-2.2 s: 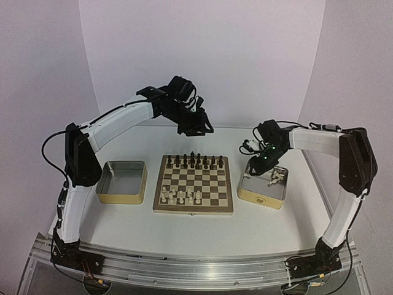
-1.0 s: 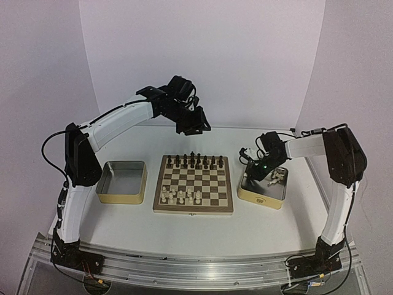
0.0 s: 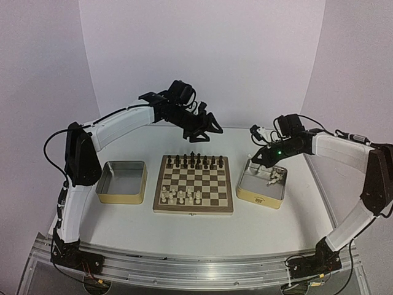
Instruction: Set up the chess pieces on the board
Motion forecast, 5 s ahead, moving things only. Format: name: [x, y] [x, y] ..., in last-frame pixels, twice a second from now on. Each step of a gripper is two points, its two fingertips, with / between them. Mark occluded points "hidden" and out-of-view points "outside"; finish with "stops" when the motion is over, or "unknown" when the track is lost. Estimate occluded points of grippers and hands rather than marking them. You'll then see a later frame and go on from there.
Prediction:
white pawn: [251, 157] [239, 154] [228, 151] [222, 150] [221, 149] [220, 155] [217, 144] [217, 134] [217, 131] [215, 130] [213, 129]
robot's left gripper: [209, 139]/[221, 132] [216, 143]/[224, 133] [216, 154]/[225, 145] [220, 151]/[225, 144] [221, 150]/[224, 146] [220, 152]/[221, 151] [214, 144]/[214, 142] [215, 133]/[216, 131] [215, 131]/[215, 128] stops
robot's right gripper: [253, 160]/[254, 159] [229, 156]/[230, 155] [227, 152]/[227, 152] [225, 154]/[226, 154] [224, 152]/[225, 152] [223, 154]/[228, 150] [227, 138]/[232, 138] [224, 129]/[227, 131] [220, 135]/[222, 136] [217, 130]/[219, 131] [216, 129]/[217, 129]

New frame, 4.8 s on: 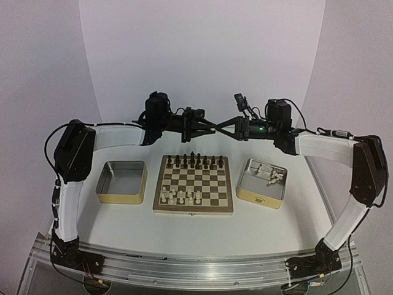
white pawn: [214, 129] [213, 130] [213, 130] [212, 130] [212, 130] [215, 134] [219, 149] [214, 167] [210, 179] [208, 186] [207, 192]
robot's left gripper: [214, 130]/[214, 127] [214, 129]/[214, 127] [213, 130]/[214, 128] [213, 131]/[213, 129] [213, 131]/[213, 128] [212, 140]/[213, 129] [186, 125]/[190, 114] [161, 116]/[167, 107] [152, 118]/[158, 109] stops
robot's right gripper: [217, 128]/[217, 129] [216, 129]/[217, 129] [216, 130]/[217, 130] [216, 131]/[216, 131] [216, 131]/[216, 131] [216, 133]/[216, 133] [225, 145]/[226, 145] [213, 165]/[214, 165] [213, 183]/[214, 183] [208, 188]/[209, 188] [207, 191]/[209, 191]

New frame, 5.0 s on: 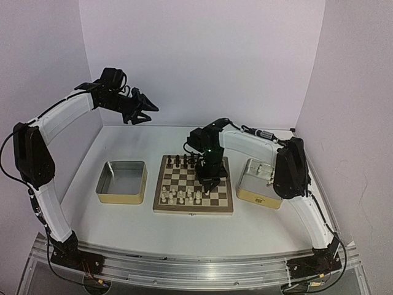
robot's right gripper: [207, 191]/[209, 191] [207, 192]/[208, 191] [207, 191]/[208, 191] [207, 191]/[208, 191] [208, 190]/[209, 190] [207, 191]/[209, 191] [207, 192]/[208, 192] [207, 194]/[208, 194] [205, 194]/[210, 193] [202, 190]/[210, 188] [207, 166]/[219, 165]

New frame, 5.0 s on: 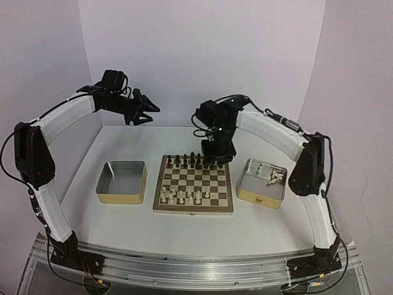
white pawn: [270, 183] [270, 183] [270, 183] [270, 183] [269, 183] [266, 176] [269, 162] [265, 163] [262, 165] [258, 166] [256, 168]
robot's left gripper: [153, 119]/[160, 111] [172, 131]/[179, 123] [175, 127]/[183, 120] [177, 129]/[185, 122] [181, 127]/[188, 119] [212, 140]/[218, 130] [243, 164]/[248, 153] [253, 165]/[257, 154] [254, 169]/[258, 158] [256, 168]/[259, 160] [257, 164]/[257, 163]
robot's right gripper: [207, 166]/[219, 165] [272, 170]/[281, 172] [268, 176]/[276, 179] [268, 181]/[273, 184] [268, 185]/[270, 185] [264, 177]/[266, 178] [269, 168]/[271, 169] [267, 169]/[268, 170] [265, 171]/[266, 172] [260, 171]/[261, 172] [259, 171]/[260, 172]

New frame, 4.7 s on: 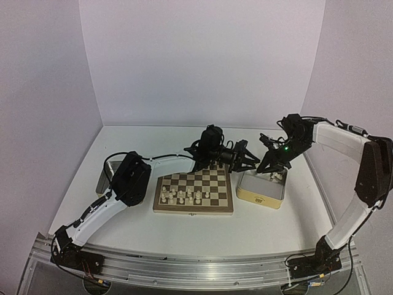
white pawn: [257, 167] [255, 170] [250, 164] [240, 156] [225, 168] hidden hidden hidden hidden hidden hidden
white chess piece: [273, 176] hidden hidden [265, 181] stops
robot's left gripper: [256, 166]/[258, 161] [255, 166]/[256, 165] [249, 163]/[250, 162] [241, 152]/[242, 151] [223, 168]/[224, 168] [213, 176]/[214, 177] [216, 174]/[217, 174] [216, 179]/[217, 180] [218, 178]/[219, 179] [215, 180]/[215, 180] [218, 176]/[218, 177]
robot's right gripper: [259, 171]/[260, 171] [261, 174]/[263, 174] [267, 180]/[269, 180] [263, 176]/[273, 177] [266, 167]/[276, 168] [266, 168]/[276, 169] [267, 170]/[276, 171] stops

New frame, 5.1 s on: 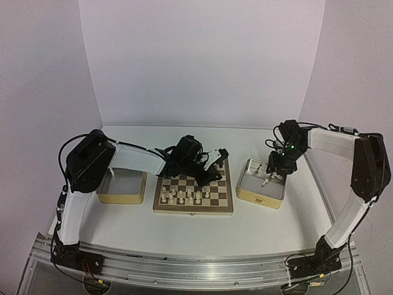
robot's left gripper: [219, 176]/[219, 176] [218, 177]/[218, 178] [218, 179]/[218, 180] [217, 178]/[219, 181] [216, 179]/[218, 184] [216, 171]/[219, 177] [208, 146]/[213, 150] [168, 120]/[179, 121] [162, 123]/[174, 123] stops
robot's right gripper: [267, 172]/[277, 173] [267, 172]/[277, 173] [267, 172]/[277, 173] [267, 172]/[277, 173] [267, 171]/[277, 173] [264, 158]/[274, 160] [244, 157]/[254, 158] [217, 176]/[228, 175] [213, 180]/[222, 179] [213, 181]/[220, 180] [213, 181]/[218, 180]

